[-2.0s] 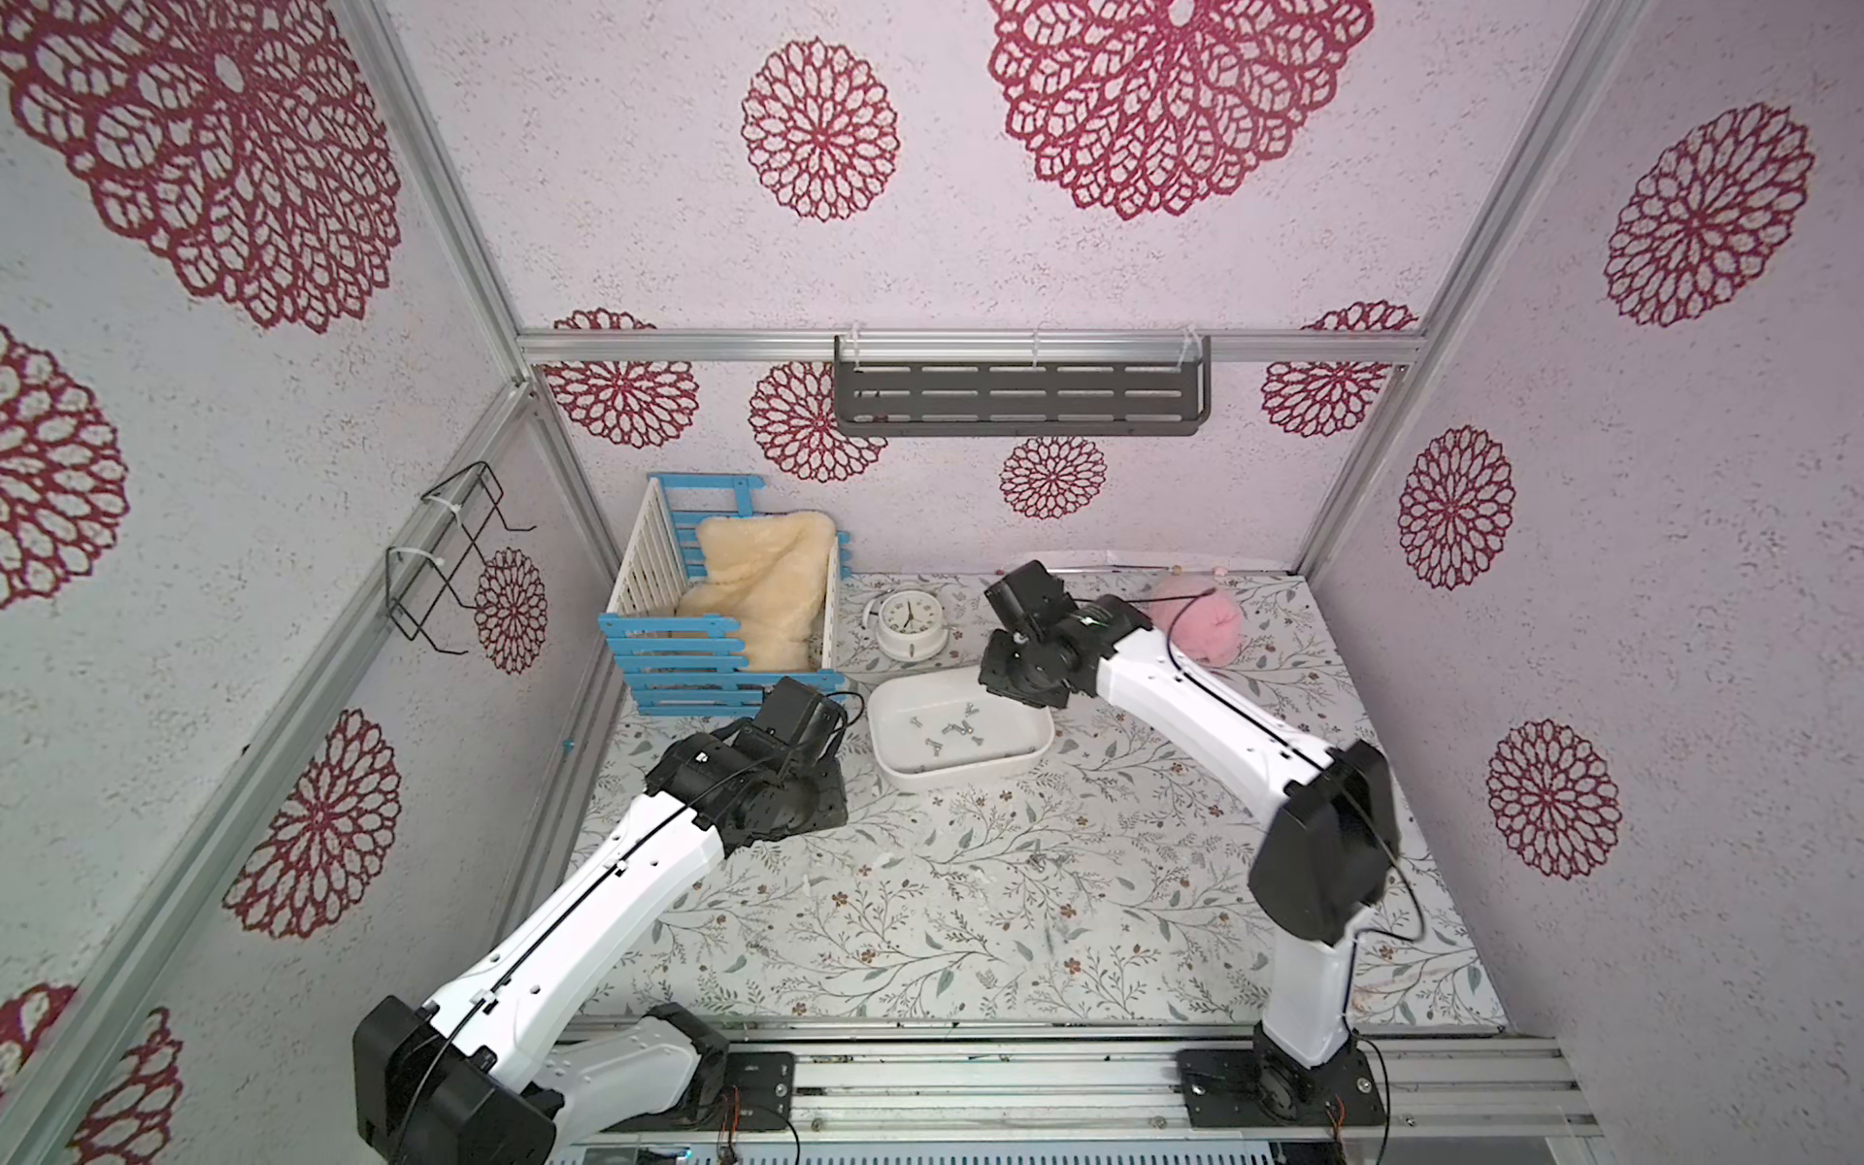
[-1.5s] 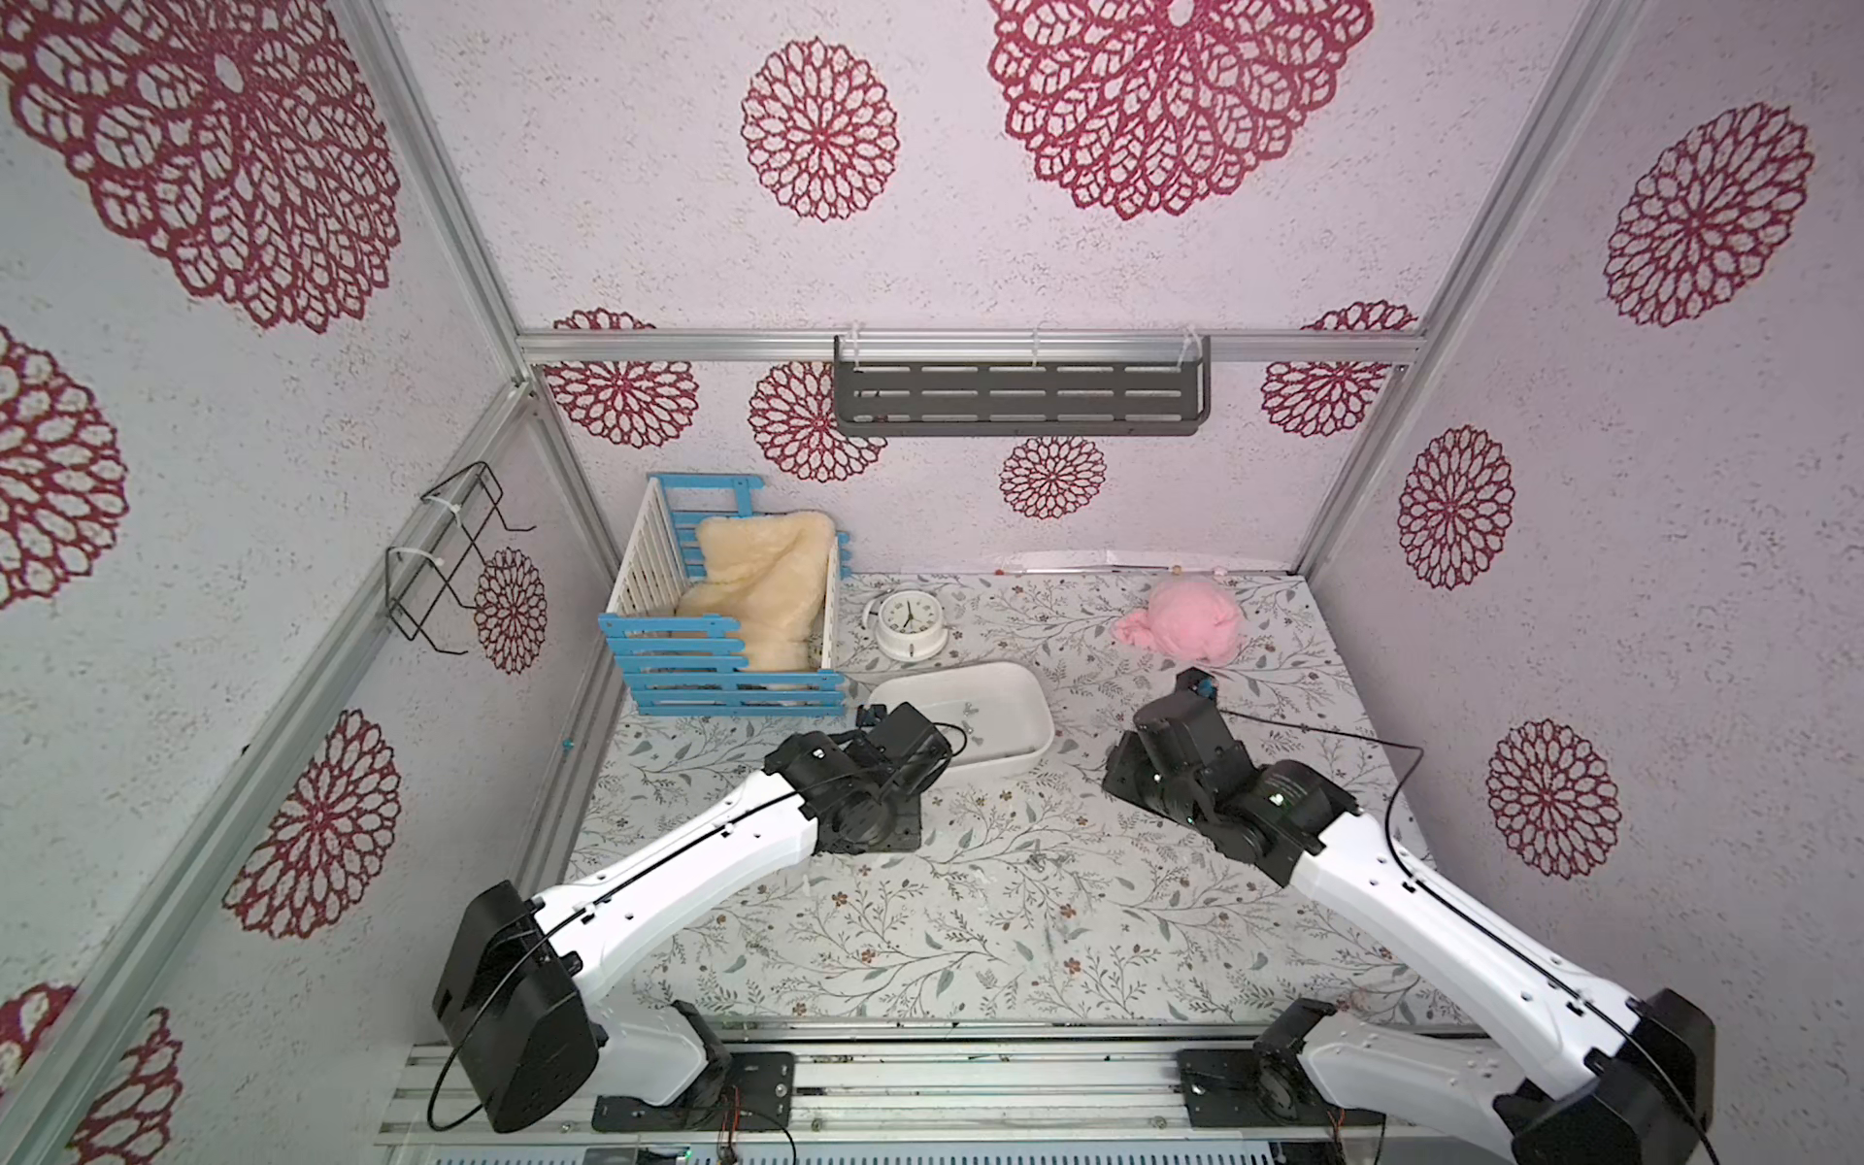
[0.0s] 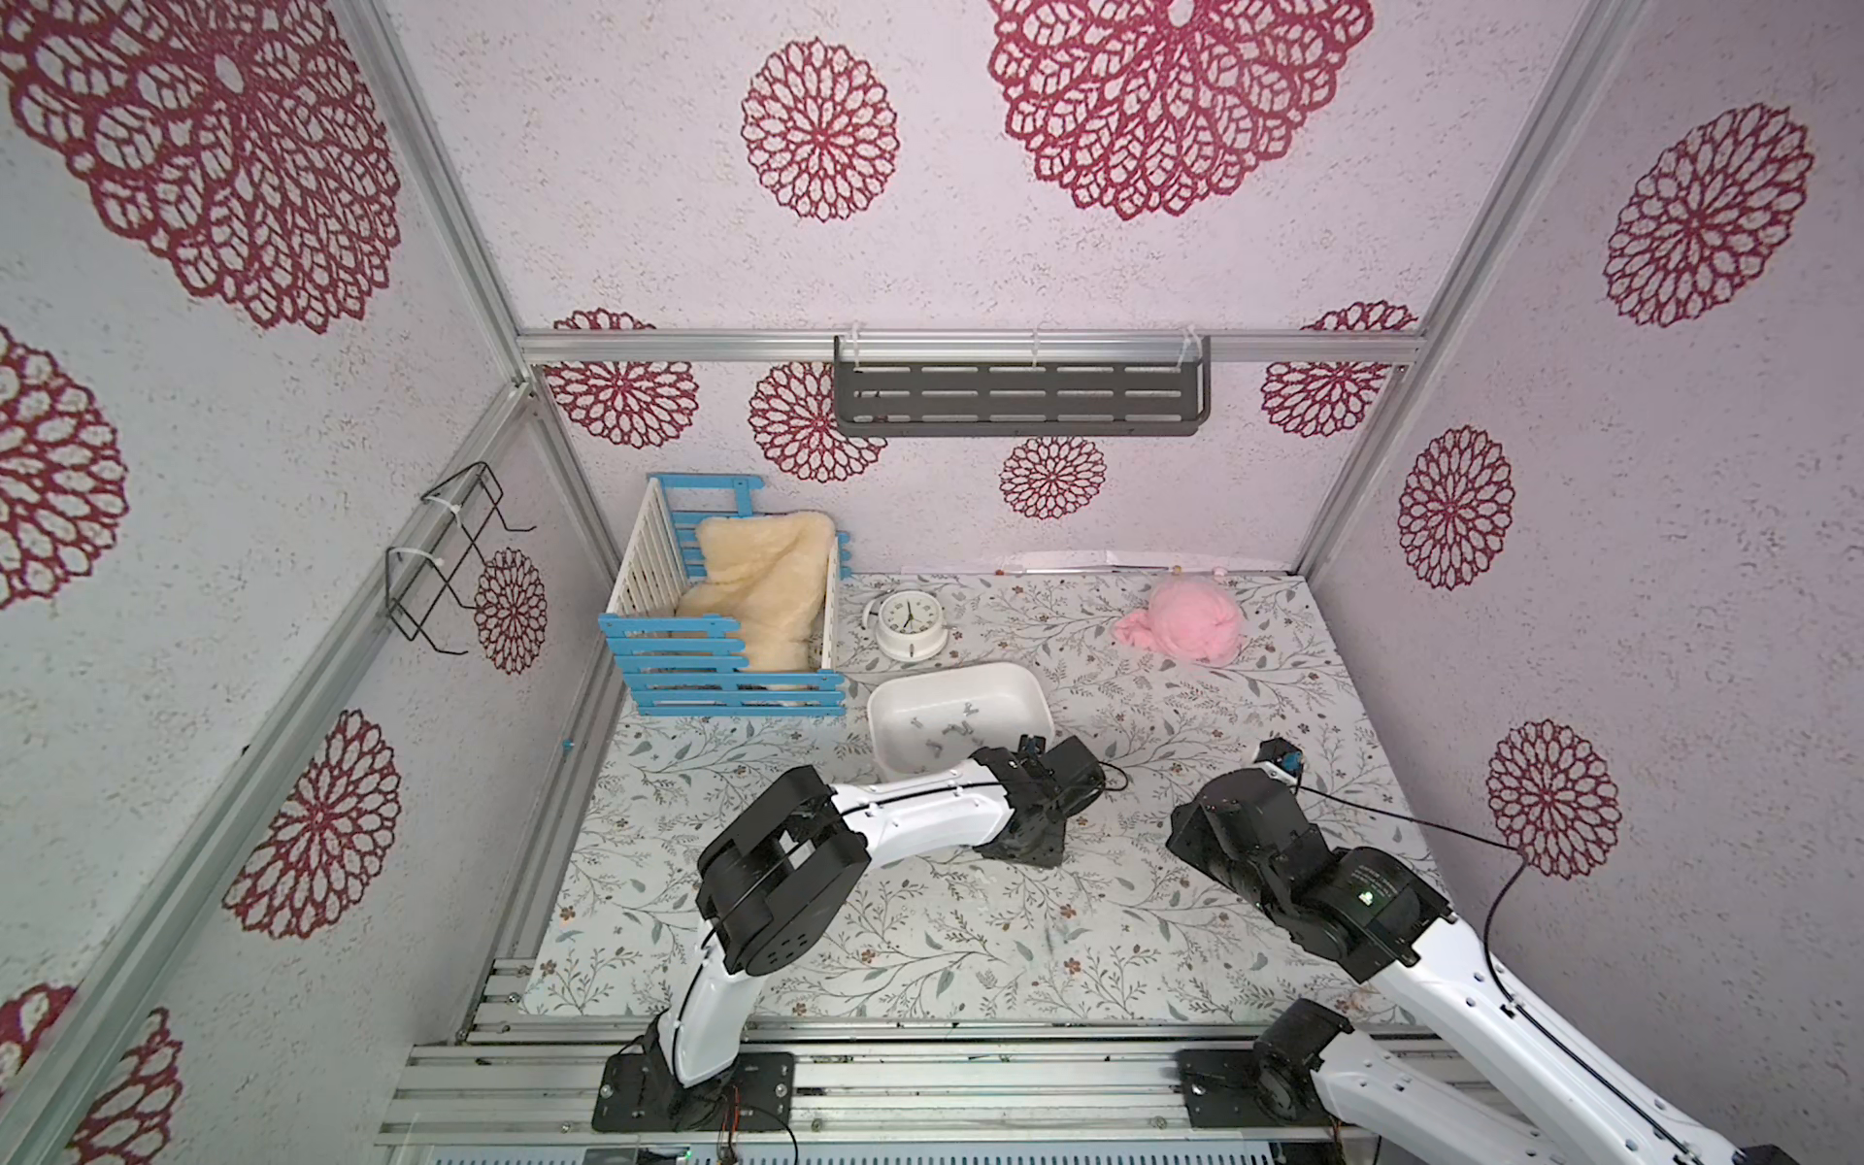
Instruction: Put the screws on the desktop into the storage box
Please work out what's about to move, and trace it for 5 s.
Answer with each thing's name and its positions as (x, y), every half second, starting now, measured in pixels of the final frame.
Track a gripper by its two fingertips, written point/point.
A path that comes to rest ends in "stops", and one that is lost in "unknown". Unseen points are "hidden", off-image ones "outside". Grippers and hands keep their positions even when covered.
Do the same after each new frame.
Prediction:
robot's left gripper: (1010, 844)/(1041, 849) (1019, 845)/(1049, 851) (1022, 849)/(1045, 854) (1027, 851)/(1040, 854) (1024, 851)/(1046, 856) (1023, 851)/(1041, 855) (1016, 865)/(1038, 870) (1028, 877)/(1044, 881) (1015, 876)/(1045, 884) (1015, 888)/(1032, 893) (1015, 899)/(1025, 902)

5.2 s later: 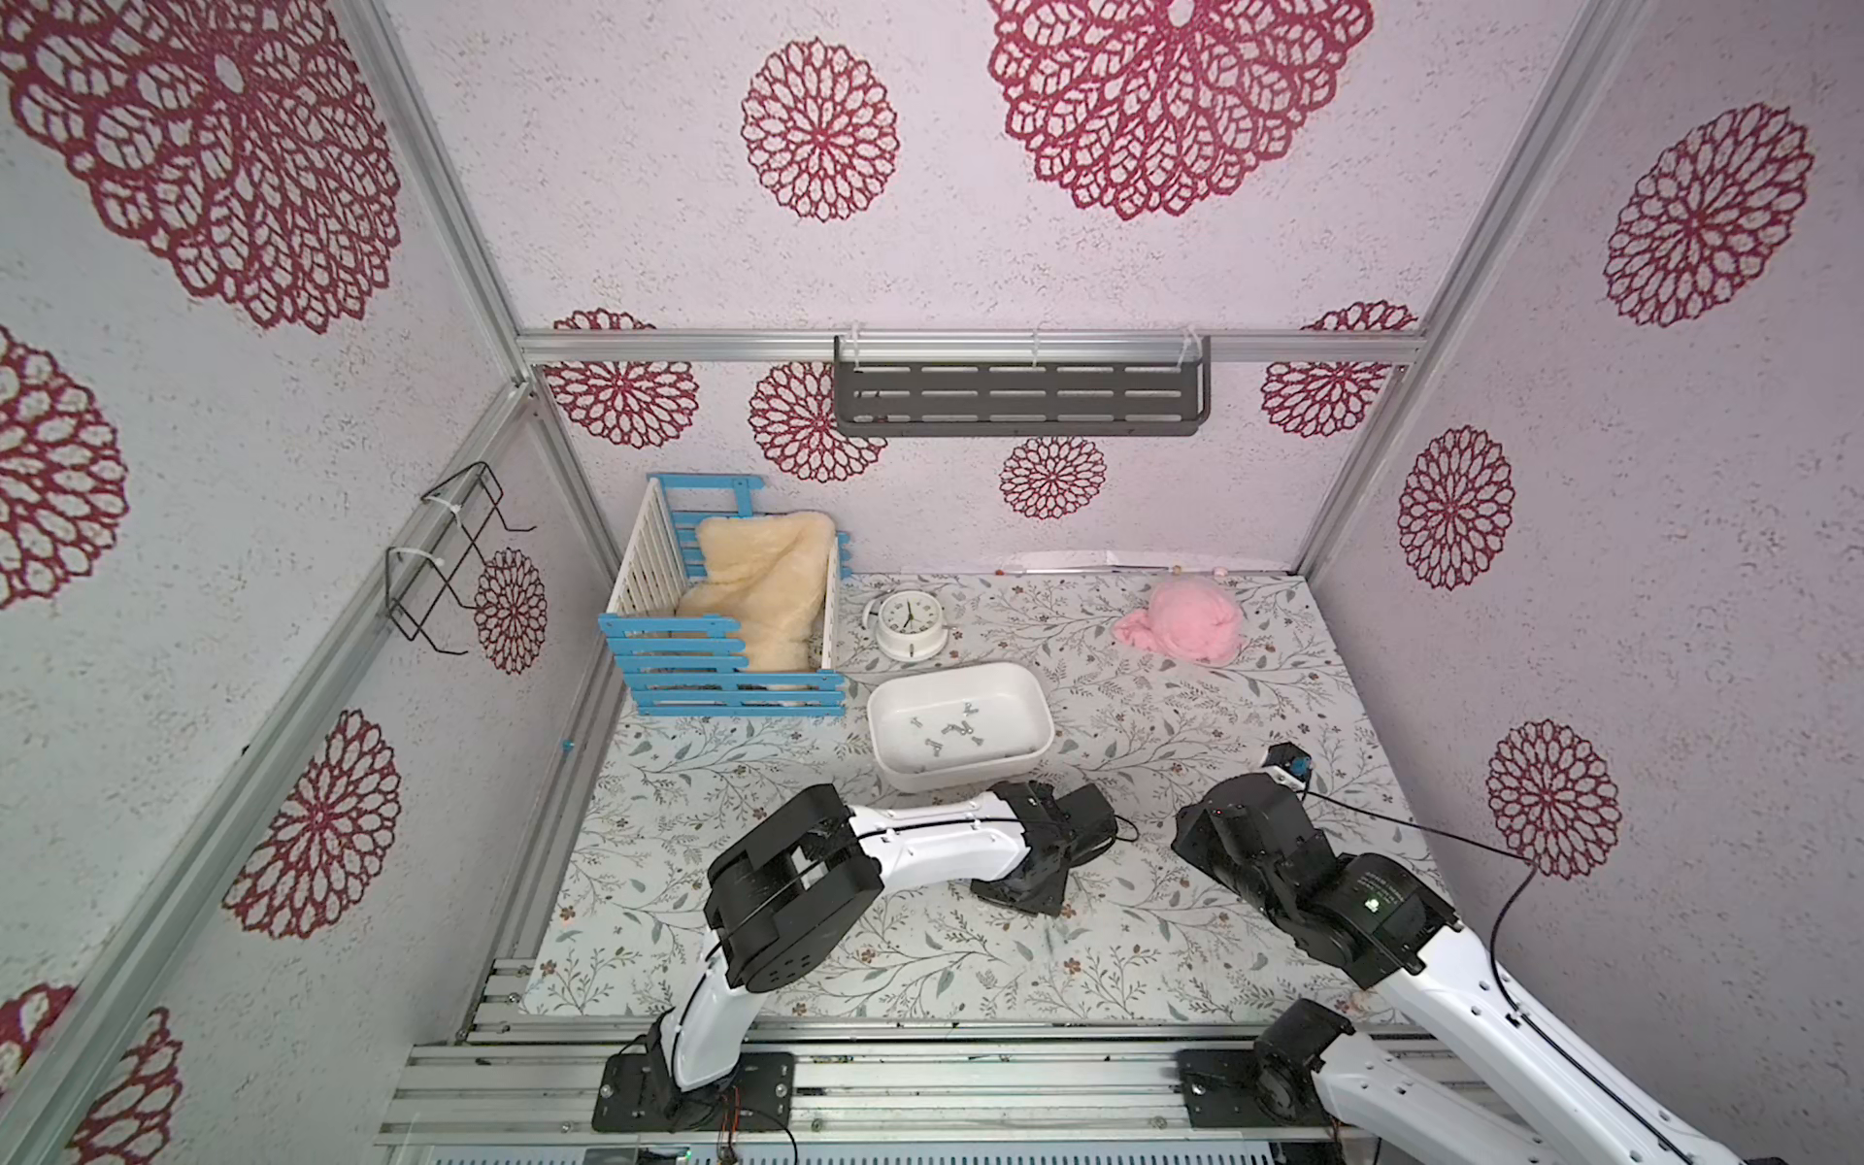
robot's left gripper: (1015, 899)/(1024, 901) (1005, 890)/(1012, 892) (960, 822)/(967, 823) (912, 744)/(919, 744) (910, 725)/(916, 726) (922, 716)/(928, 717) (921, 728)/(935, 729) (907, 712)/(943, 713) (862, 718)/(907, 718) (843, 767)/(887, 767) (846, 767)/(891, 765)
robot's right gripper: (1180, 814)/(1198, 826) (1177, 815)/(1196, 827) (1150, 807)/(1168, 818) (1124, 802)/(1142, 814) (1124, 794)/(1142, 806) (1136, 793)/(1155, 805) (1135, 801)/(1155, 814) (1131, 803)/(1151, 816) (1123, 818)/(1144, 830) (1112, 843)/(1135, 852) (1101, 869)/(1125, 876)

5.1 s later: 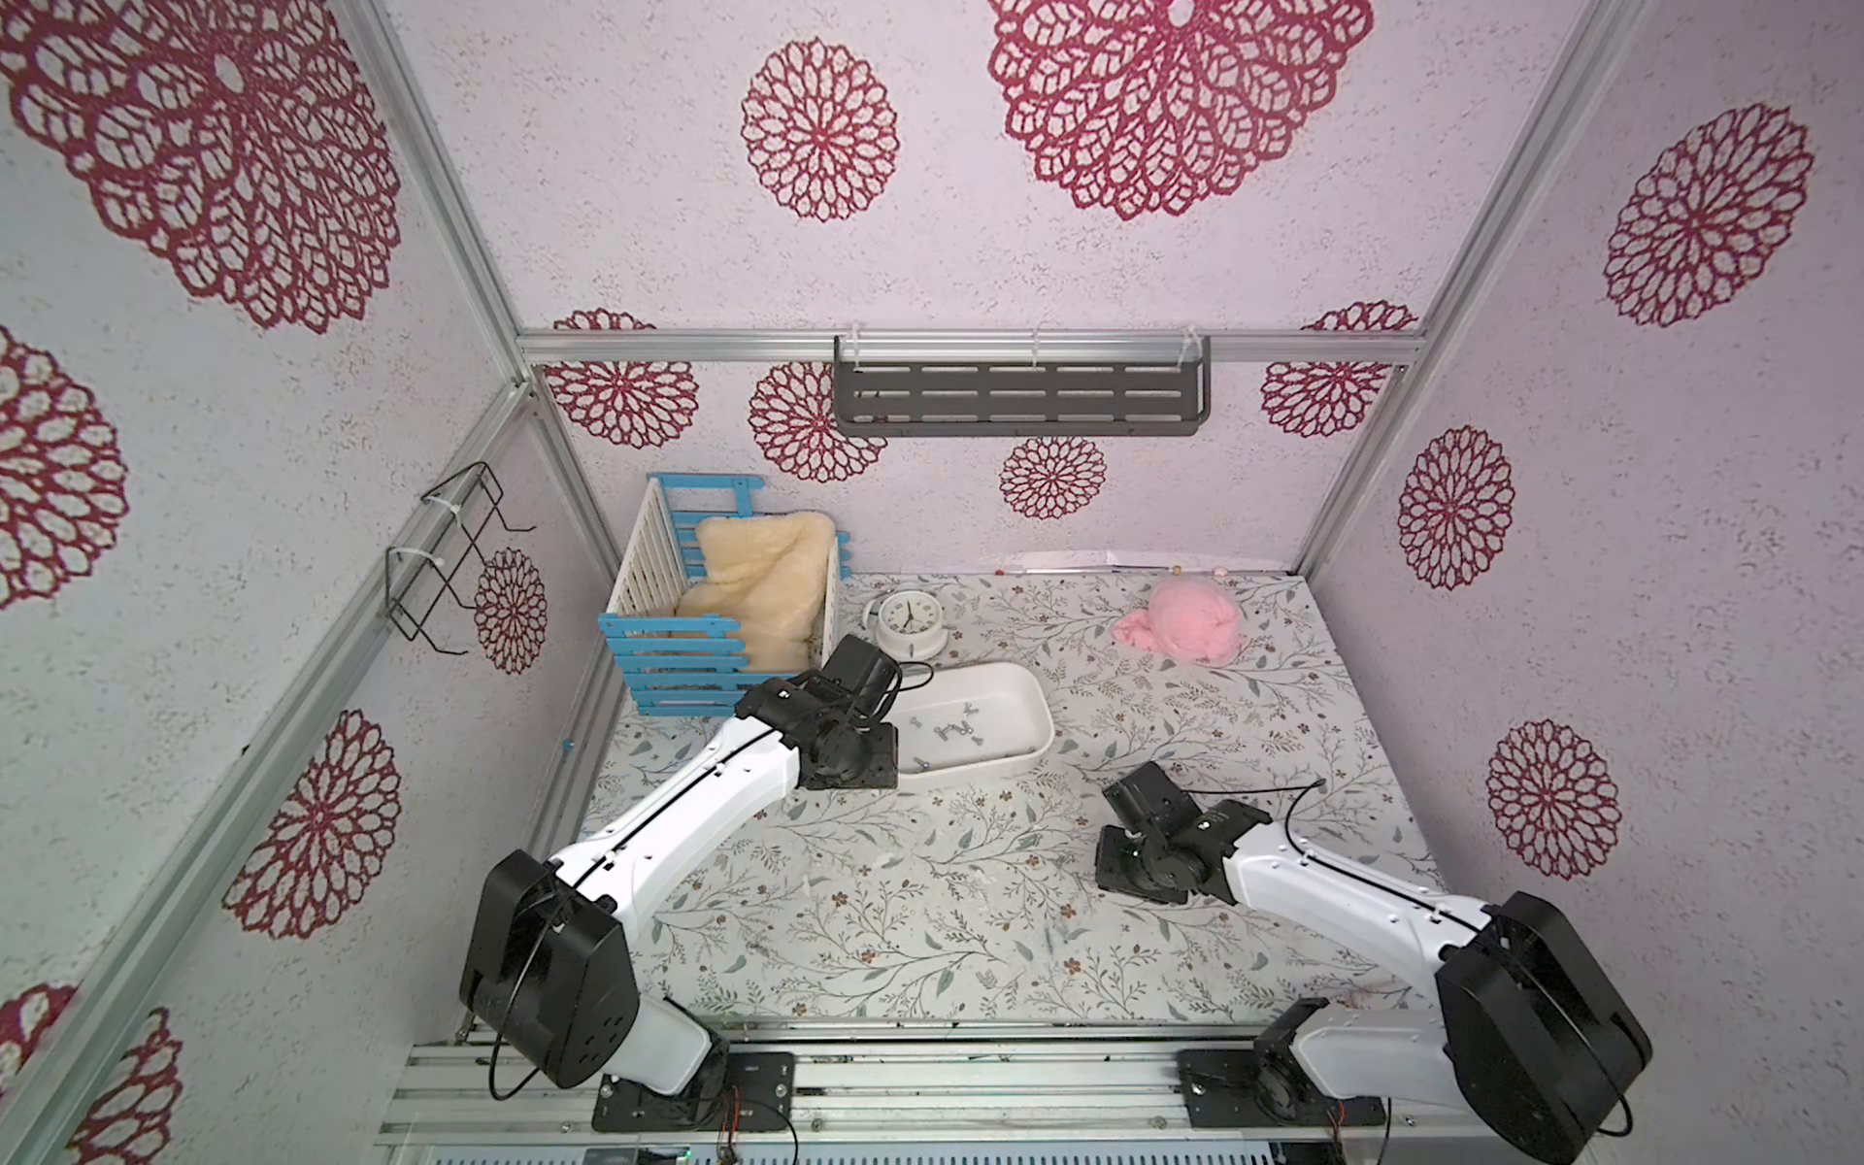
robot's right gripper: (1098, 871)/(1122, 877) (1084, 876)/(1108, 880) (1069, 872)/(1093, 875) (1069, 880)/(1090, 882) (1069, 877)/(1080, 877) (1072, 880)/(1077, 880) (1062, 837)/(1067, 837) (992, 737)/(997, 737) (991, 707)/(994, 707) stops

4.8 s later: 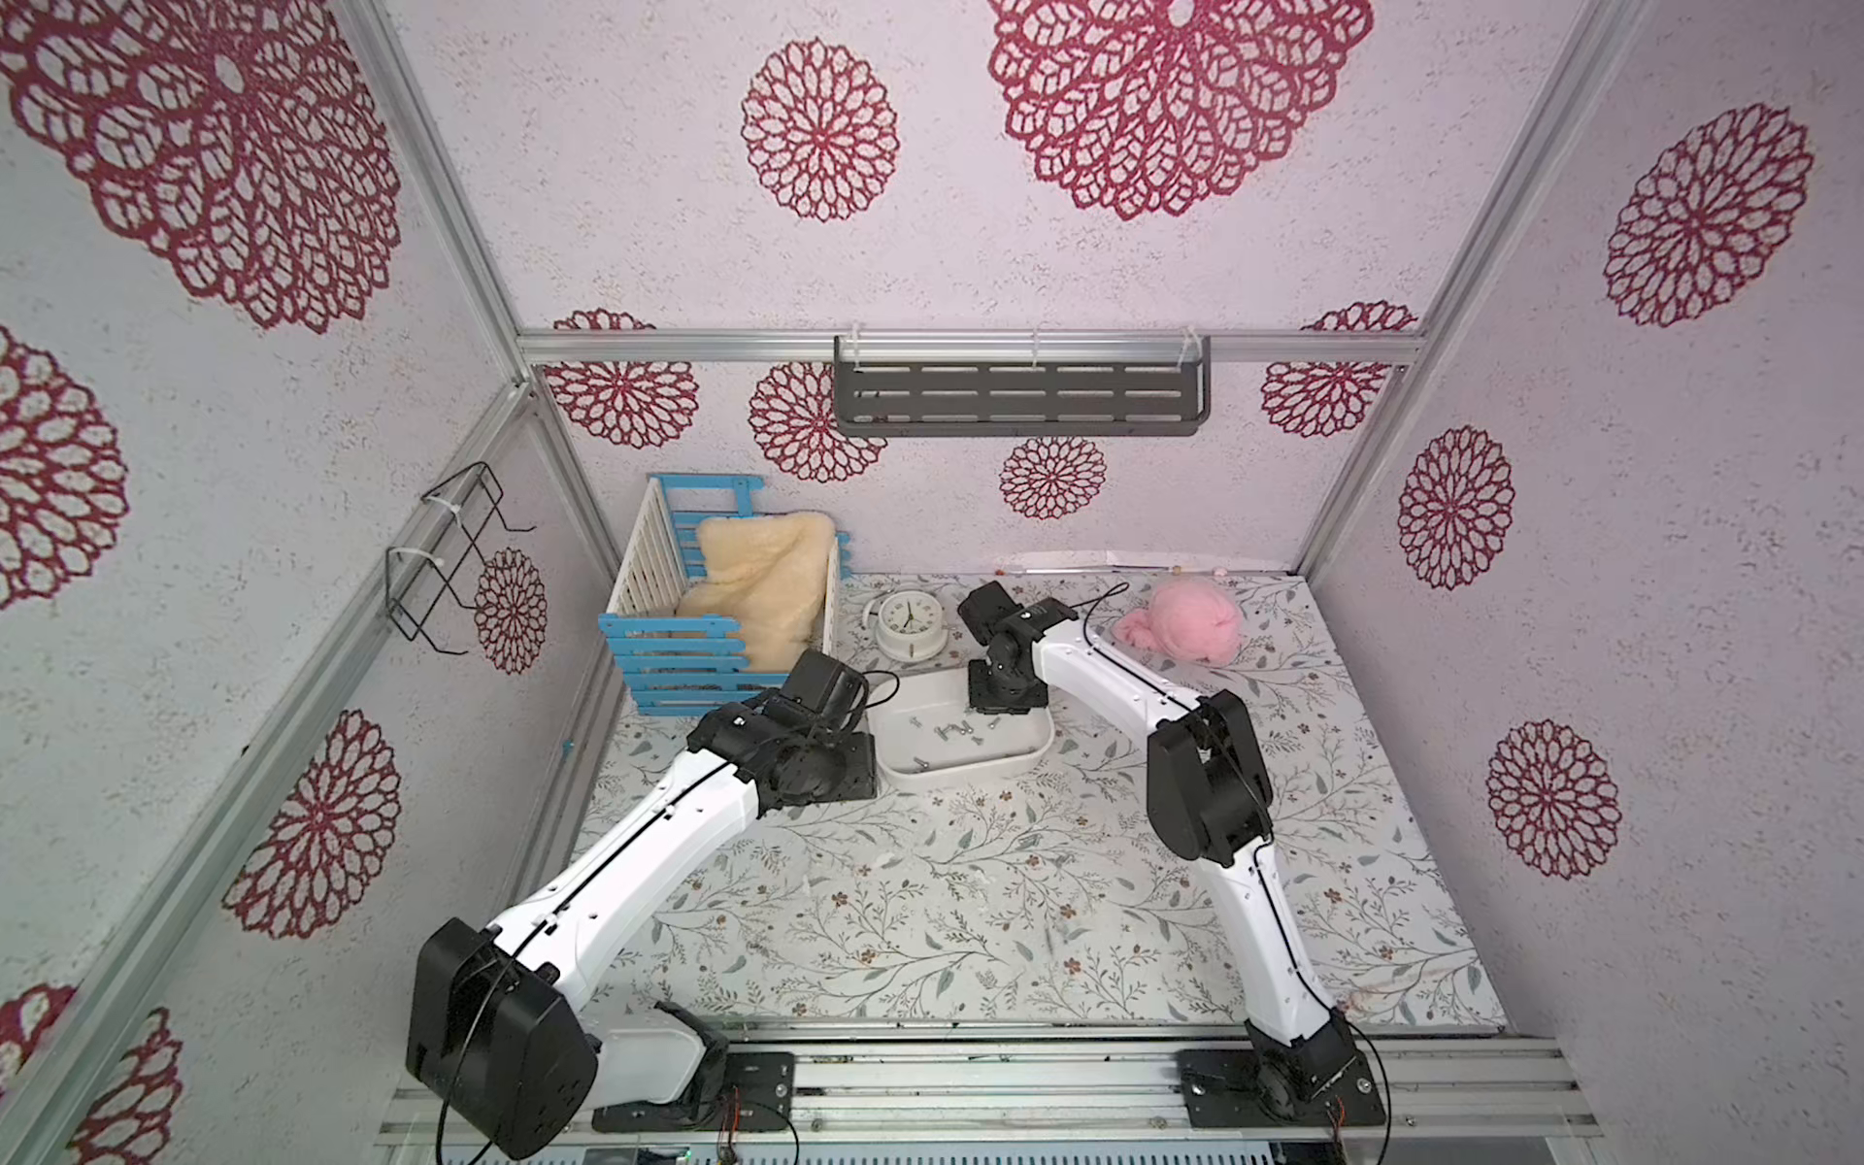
robot's left gripper: (825, 778)/(871, 774) (825, 778)/(871, 774) (837, 777)/(883, 774) (945, 795)/(985, 803) (994, 826)/(1028, 839) (1003, 830)/(1036, 845) (1010, 834)/(1041, 849) (1011, 840)/(1038, 853) (1019, 845)/(1036, 854) stops
robot's right gripper: (994, 703)/(1003, 703) (1000, 703)/(1012, 704) (1076, 802)/(1092, 806) (1134, 806)/(1152, 814) (1184, 813)/(1202, 823) stops

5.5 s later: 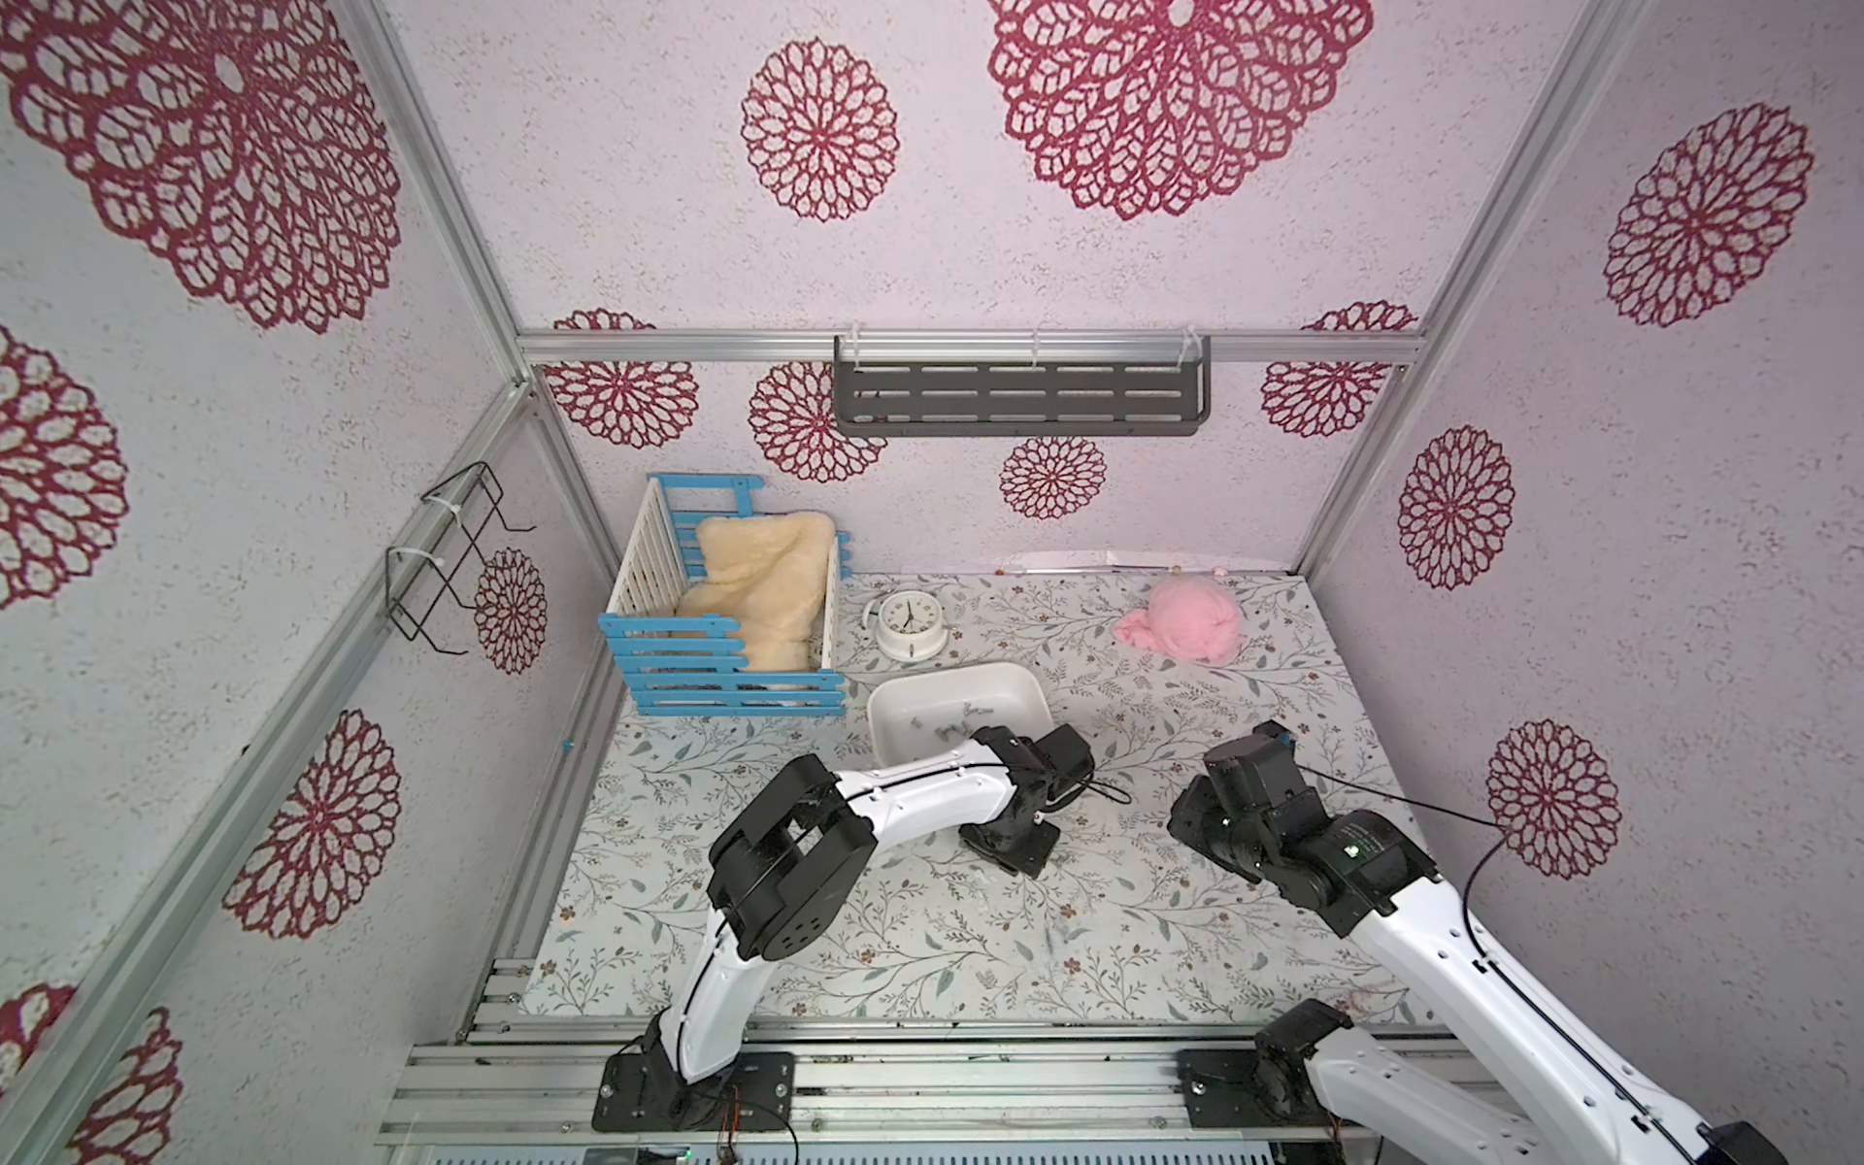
robot's left gripper: (1009, 863)/(1015, 866) (1007, 838)/(1012, 841) (979, 750)/(986, 753) (925, 728)/(931, 729) (933, 736)/(939, 737) (930, 735)/(942, 738) (916, 688)/(939, 693) (842, 733)/(872, 736) (804, 775)/(835, 775) stops
robot's right gripper: (1174, 807)/(1192, 818) (1172, 806)/(1190, 817) (1169, 804)/(1186, 815) (1166, 805)/(1183, 816) (1165, 806)/(1182, 817) (1163, 806)/(1180, 816) (1147, 806)/(1164, 816) (1110, 829)/(1128, 838) (1084, 856)/(1104, 864) (1066, 845)/(1085, 853) (1061, 848)/(1079, 855)

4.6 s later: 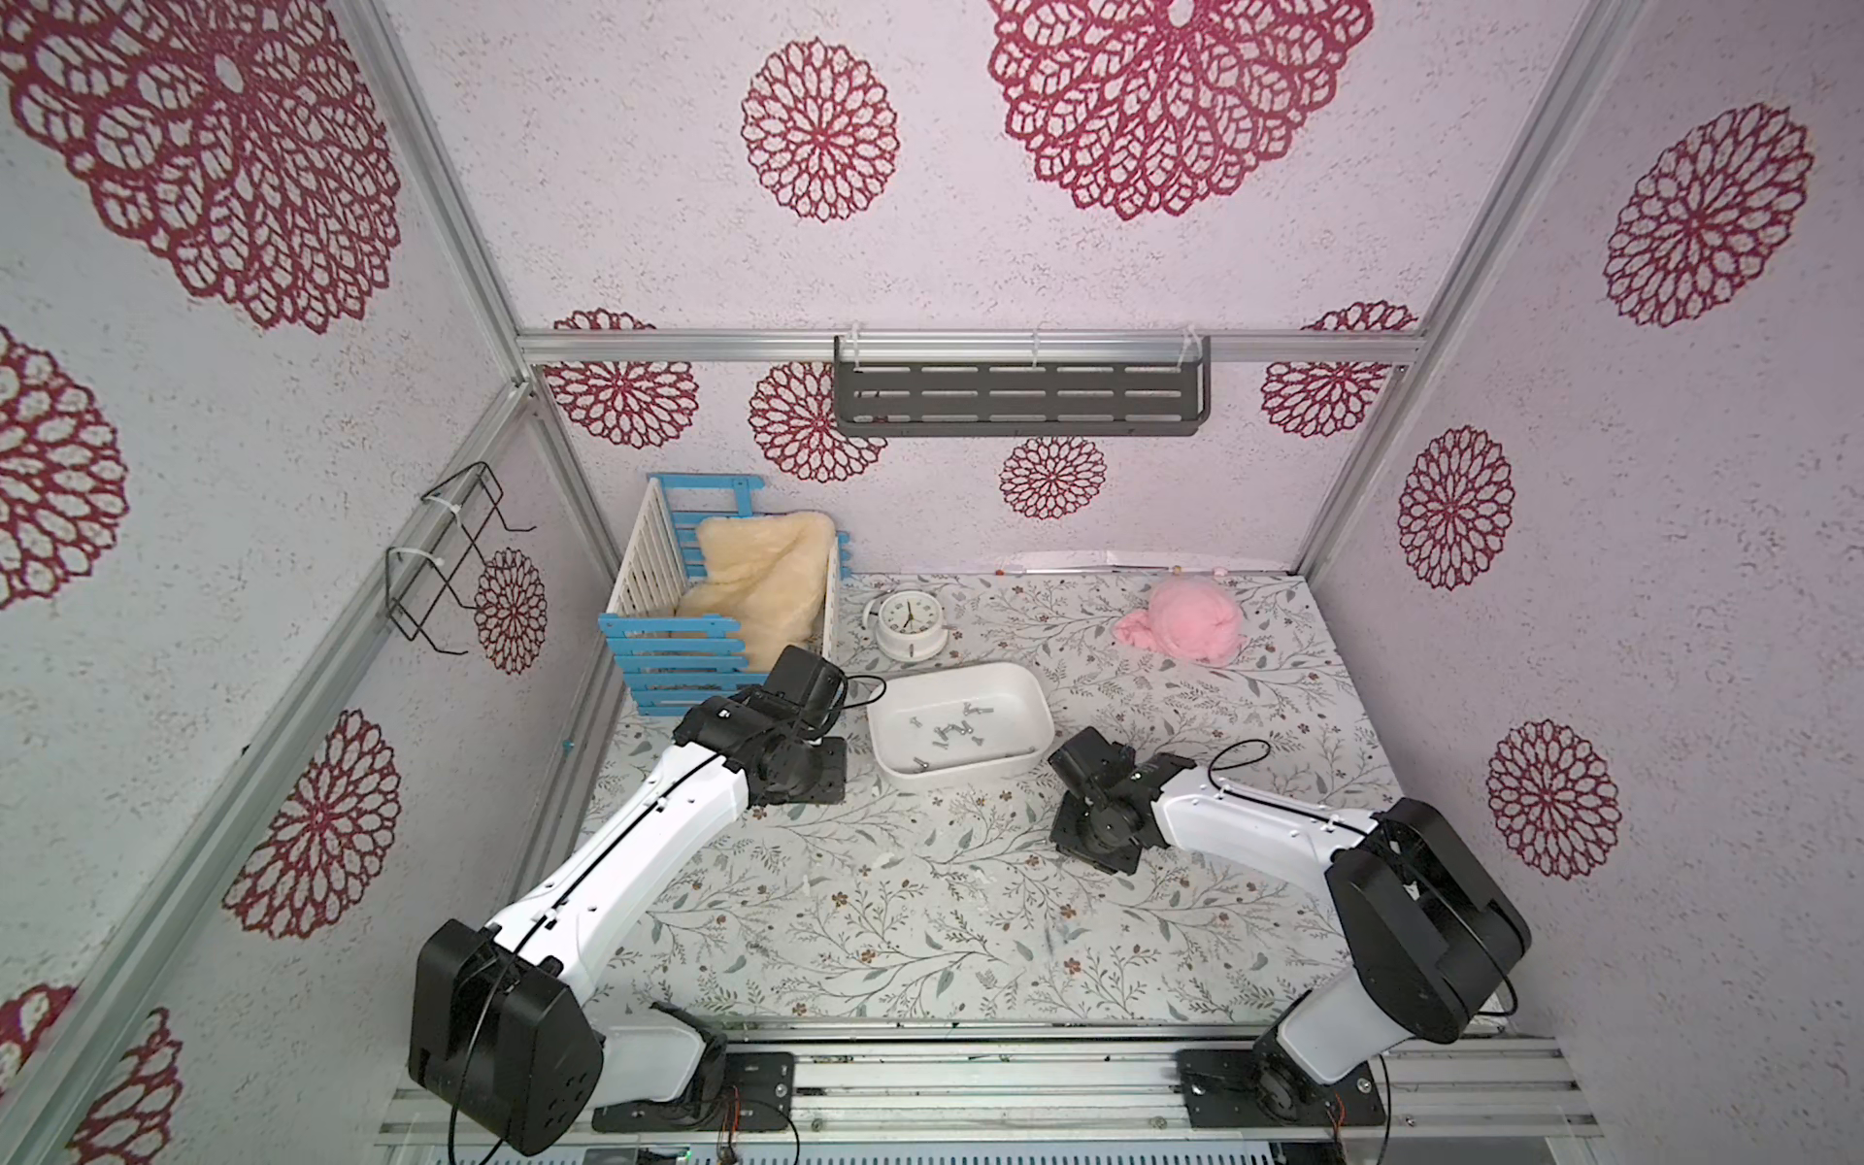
robot's right gripper: (1065, 844)/(1084, 852) (1062, 848)/(1078, 855) (1066, 856)/(1076, 860) (1061, 854)/(1070, 857) (1057, 852)/(1066, 856) (1049, 849)/(1054, 851) (1044, 848)/(1053, 852) (1036, 854)/(1049, 859) stops

